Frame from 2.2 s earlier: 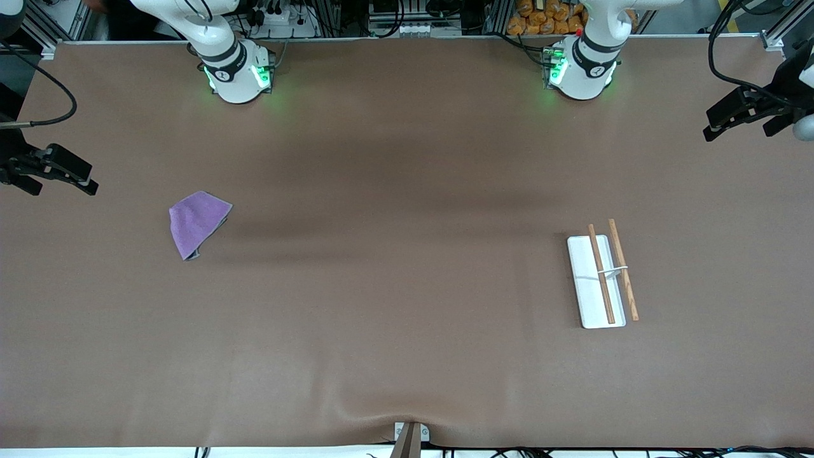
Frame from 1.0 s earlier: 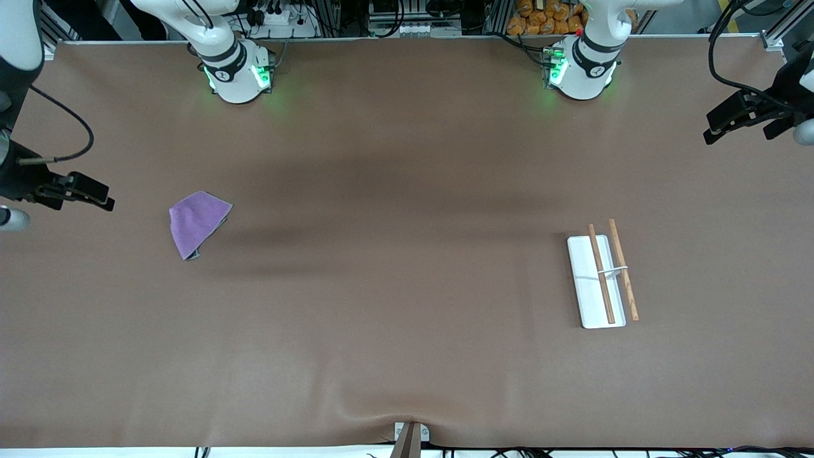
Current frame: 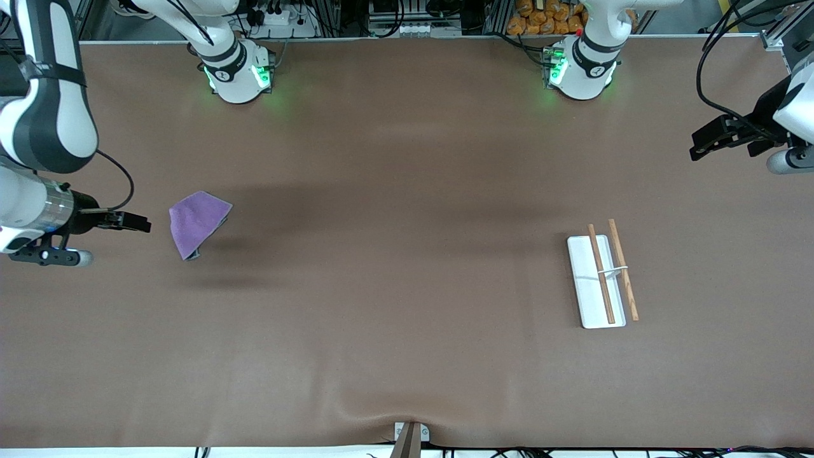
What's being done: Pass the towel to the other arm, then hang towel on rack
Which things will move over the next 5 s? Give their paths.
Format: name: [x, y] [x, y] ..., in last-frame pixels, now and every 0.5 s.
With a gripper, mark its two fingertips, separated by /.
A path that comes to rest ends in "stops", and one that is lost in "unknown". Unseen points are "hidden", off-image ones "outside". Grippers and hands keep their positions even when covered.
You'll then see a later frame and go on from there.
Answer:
purple towel: [197, 221] [197, 221] [197, 221] [197, 221] [197, 221] [197, 221] [204, 224] [230, 227] [270, 226] [307, 227] [344, 228]
robot's left gripper: [693, 157]/[747, 152] [694, 159]/[747, 155] [694, 160]/[747, 155] [685, 164]/[738, 161] [689, 165]/[742, 161] [708, 162]/[762, 160] [703, 165]/[756, 163] [693, 176]/[745, 175] [655, 183]/[701, 185] [597, 226]/[636, 223] [517, 249]/[552, 234]
robot's right gripper: [109, 224]/[148, 228] [127, 226]/[162, 230] [153, 221]/[183, 224] [165, 219]/[191, 222] [160, 221]/[180, 222] [171, 222]/[172, 222] [183, 220]/[183, 220] [213, 217]/[214, 218] [262, 214]/[262, 215] [299, 212]/[299, 212] [338, 220]/[339, 221]

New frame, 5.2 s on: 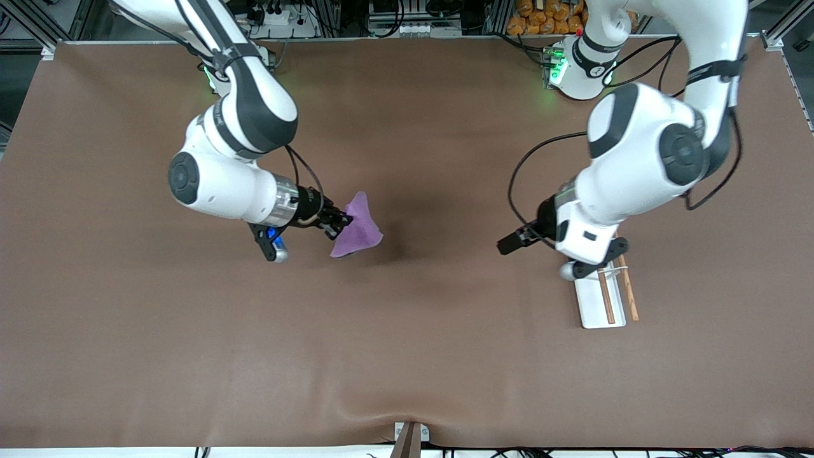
purple towel: [357, 229] [382, 225] [399, 230] [408, 234] [412, 234] stops
robot's left gripper: [500, 250]/[534, 232] [463, 253]/[492, 230] [451, 258]/[480, 236] [445, 255]/[467, 235] [439, 253]/[460, 233] [439, 245]/[461, 223] [441, 240]/[464, 218] [441, 240]/[464, 218] [441, 241]/[463, 220] stops
robot's right gripper: [350, 219]/[350, 220] [379, 212]/[380, 212] [395, 220]/[395, 220] [404, 222]/[404, 223] [410, 224]/[410, 225] stops

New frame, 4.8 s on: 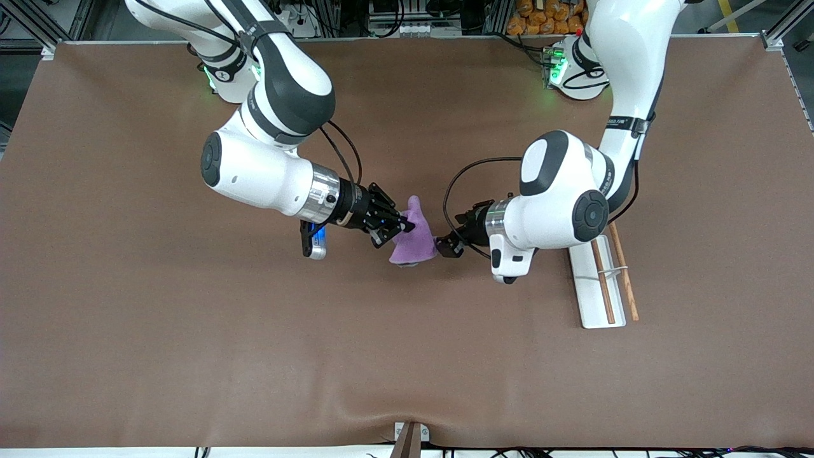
purple towel: [413, 238] [415, 237] [414, 238] [413, 239] [414, 239] [415, 237] [416, 236] [415, 234] [415, 234] [417, 234] [440, 238]
robot's left gripper: [436, 242]/[456, 220] [441, 251]/[459, 228] [436, 250]/[453, 227] [432, 251]/[449, 227] [430, 258]/[444, 232] [428, 256]/[441, 232] [437, 245]/[446, 231] [437, 242]/[443, 232] [439, 237]/[440, 236] [443, 236]/[443, 236] [464, 237]/[464, 236]

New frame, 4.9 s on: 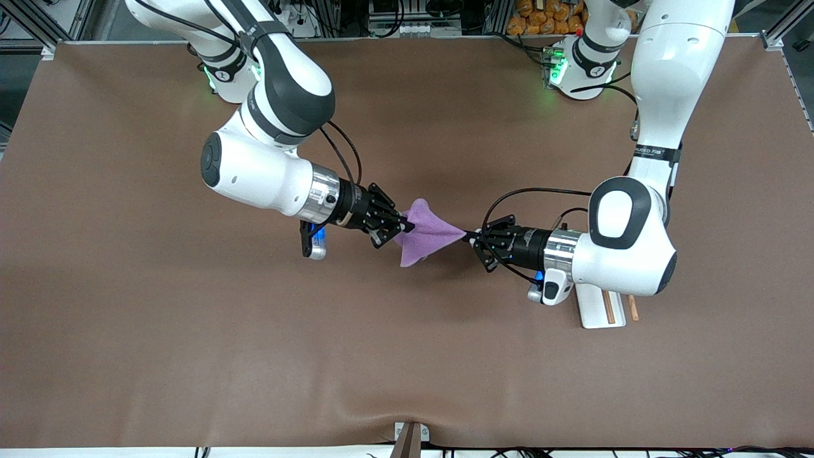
purple towel: [427, 233] [490, 257] [535, 264] [579, 272] [587, 272] [607, 264] [612, 263] [612, 264] [613, 266] stops
robot's left gripper: [462, 237]/[462, 236] [496, 236]/[496, 235] [535, 239]/[536, 239] [584, 254]/[585, 254] [624, 256]/[625, 256] [646, 250]/[646, 250] [664, 251]/[665, 251] [668, 252]/[668, 253] [673, 256]/[673, 256] stops
robot's right gripper: [412, 226]/[412, 227] [409, 218]/[413, 236] [384, 218]/[392, 256] [325, 225]/[343, 258] [260, 231]/[289, 257] [198, 237]/[234, 254] [144, 233]/[185, 241] [116, 219]/[159, 222] [74, 218]/[118, 216] [62, 209]/[108, 207] [50, 195]/[97, 194]

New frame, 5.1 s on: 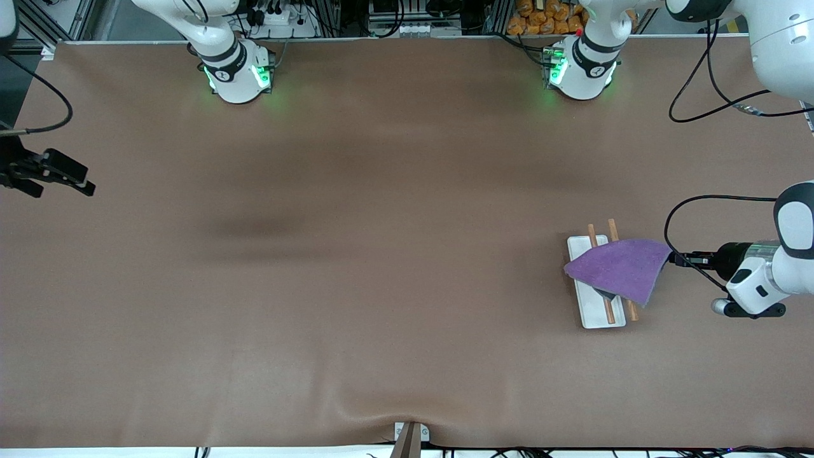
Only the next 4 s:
robot's left gripper: [672, 258]/[681, 258] [691, 258]/[726, 258] [720, 248]/[766, 250] [726, 240]/[776, 240] [660, 222]/[710, 222] [674, 197]/[726, 195] [689, 177]/[742, 173] [696, 170]/[750, 166] [694, 166]/[747, 162]
robot's right gripper: [44, 193]/[92, 192] [30, 193]/[80, 191] [27, 196]/[79, 194] [31, 198]/[83, 195] [46, 198]/[97, 196] stops

